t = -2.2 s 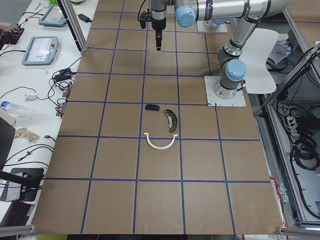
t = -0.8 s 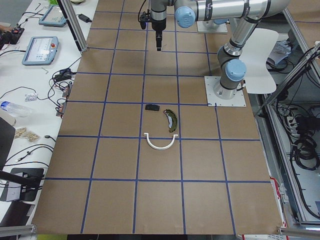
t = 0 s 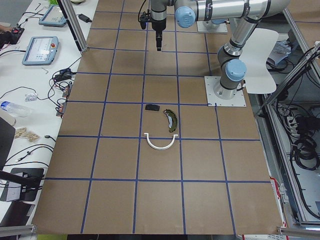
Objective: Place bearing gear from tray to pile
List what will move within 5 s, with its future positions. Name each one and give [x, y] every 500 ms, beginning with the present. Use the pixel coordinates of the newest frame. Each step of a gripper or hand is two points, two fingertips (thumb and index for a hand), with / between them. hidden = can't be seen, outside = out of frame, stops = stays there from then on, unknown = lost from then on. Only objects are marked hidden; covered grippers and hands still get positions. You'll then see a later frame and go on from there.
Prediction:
robot's right gripper: outside outside outside outside outside outside outside outside outside outside [144, 4]/[145, 2]

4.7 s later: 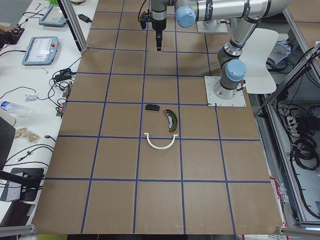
small black bearing gear: hidden hidden [150, 43] [150, 46] [150, 51] [150, 54] stops
robot's left gripper: [159, 51]/[159, 41] [159, 51]/[159, 41] [159, 52]/[159, 42] [158, 52]/[159, 42] [158, 53]/[158, 43] [152, 54]/[152, 44] [147, 52]/[148, 43] [147, 52]/[149, 44] [148, 56]/[150, 48] [150, 58]/[151, 51] [149, 58]/[151, 52]
robot's right gripper: outside [145, 13]/[146, 11] [149, 36]/[151, 34] [151, 50]/[153, 48] [146, 47]/[151, 41] [141, 21]/[144, 15] outside outside outside outside outside

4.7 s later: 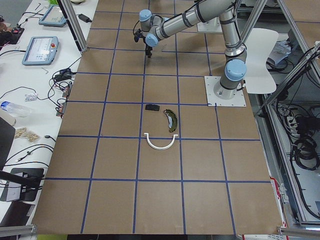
small black bearing gear: [150, 54] [148, 54] [147, 53] [143, 58] [137, 69] [142, 86] [148, 104] [153, 116] [154, 117] stops
small black bearing gear: hidden hidden hidden hidden hidden hidden hidden [153, 42] [154, 47] [154, 50] hidden
robot's left gripper: [150, 58]/[152, 52] [149, 57]/[150, 53] [149, 56]/[149, 53] [142, 57]/[143, 55] [137, 74]/[138, 71] [143, 95]/[143, 92] [150, 113]/[151, 110] [153, 117]/[153, 114] [153, 118]/[154, 114] [151, 119]/[153, 109] [140, 98]/[141, 87]
robot's right gripper: outside outside outside outside outside [146, 11]/[145, 9] [149, 30]/[149, 28] [155, 46]/[156, 44] [152, 50]/[154, 47] [144, 35]/[148, 28] [147, 4]/outside

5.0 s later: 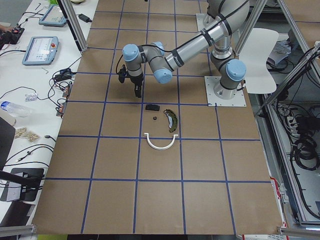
small black bearing gear: hidden hidden [154, 50] [154, 50] [154, 50] [154, 50] [154, 50] [147, 57] [138, 63] [135, 77] [139, 99]
green-handled reacher stick: hidden hidden hidden hidden hidden hidden hidden hidden hidden [301, 222] [299, 213]
desk operator's hand, far left: [7, 30]/[11, 29] [7, 30]/[11, 29] [7, 30]/[11, 29] [7, 30]/[11, 29] [7, 30]/[11, 29] [7, 30]/[11, 29] [7, 30]/[11, 29] [13, 25]/[21, 22] [20, 19]/[31, 13] [23, 14]/[35, 8] [22, 12]/[30, 8]
robot's left gripper: [140, 99]/[141, 88] [139, 70]/[141, 61] [148, 54]/[150, 45] [151, 53]/[153, 44] [152, 54]/[154, 47] [153, 55]/[155, 49] [153, 55]/[154, 50] [152, 52]/[152, 50] [142, 58]/[142, 56] [132, 77]/[133, 74] [136, 103]/[137, 100]
robot's right gripper: [147, 4]/outside outside stops

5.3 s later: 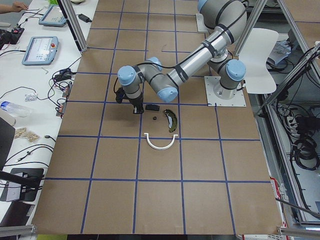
small black bearing gear: [142, 111] [148, 118] [152, 122] [153, 122] stops
green-handled reacher stick: [298, 208] [300, 184] [302, 169] hidden hidden hidden hidden [287, 133] [284, 133] [277, 132] [271, 131]
desk operator's hand, far left: [21, 11]/[28, 8] [21, 11]/[28, 9] [21, 13]/[27, 11] [19, 17]/[25, 14] [18, 21]/[23, 17] [16, 24]/[21, 19] [15, 25]/[20, 21] [14, 26]/[19, 23] stops
hand of person in beige shirt on the left: outside outside outside outside outside outside outside outside outside [282, 97]/[277, 99] [273, 95]/[268, 97]
hand of person in beige shirt, with wristwatch on the right: outside outside outside outside [270, 130]/[272, 136] [278, 127]/[279, 133] [290, 122]/[293, 127] [303, 117]/[306, 121] [299, 102]/[301, 105] [284, 88]/[285, 91] [275, 89]/[275, 93]
robot's left gripper: [142, 115]/[143, 111] [149, 123]/[150, 120] [153, 123]/[153, 119] [154, 122]/[155, 119] [155, 122]/[155, 119] [154, 125]/[155, 116] [150, 124]/[151, 112] [141, 103]/[141, 90] [136, 72]/[135, 59] [143, 48]/[142, 37] [149, 41]/[149, 32]

